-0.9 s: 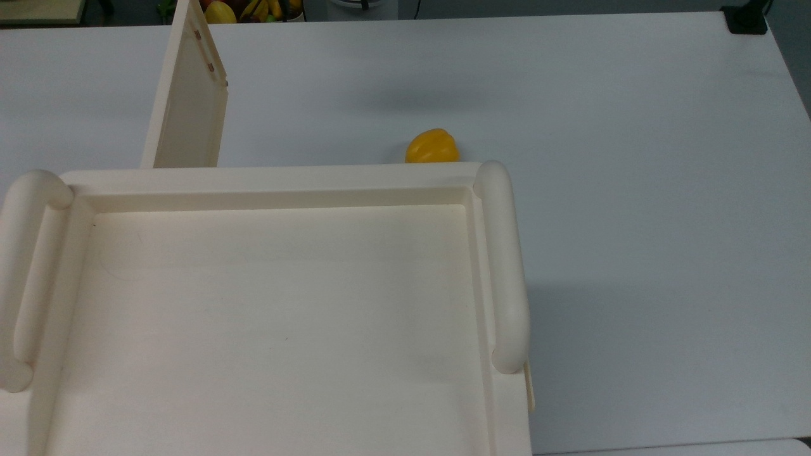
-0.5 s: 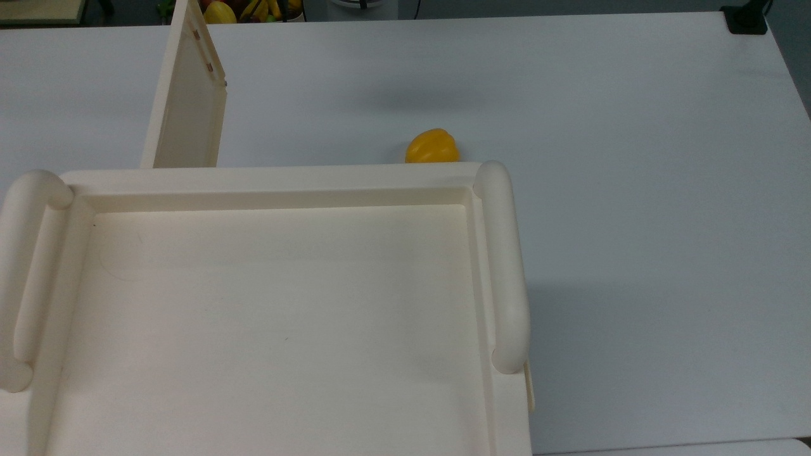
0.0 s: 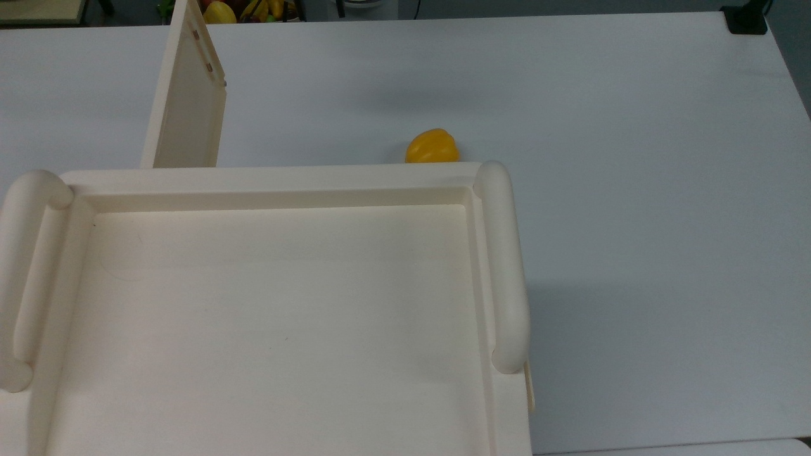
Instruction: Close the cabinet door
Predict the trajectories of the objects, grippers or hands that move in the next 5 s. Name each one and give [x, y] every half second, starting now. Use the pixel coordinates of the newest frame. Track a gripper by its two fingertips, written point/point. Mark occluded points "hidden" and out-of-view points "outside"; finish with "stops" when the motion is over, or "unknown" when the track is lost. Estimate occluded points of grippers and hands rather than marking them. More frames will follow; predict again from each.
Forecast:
cream cabinet door: [189, 119] [189, 119] [189, 119] [189, 119] [198, 121] [239, 133] [281, 159] hidden hidden hidden hidden
black robot gripper: outside outside outside [105, 24]/[115, 20] [141, 93]/[151, 89] [200, 135]/[211, 131] [257, 180]/[268, 177] [295, 223]/[305, 220] [309, 240]/[319, 237] [288, 151]/[306, 147] [233, 46]/[289, 37]

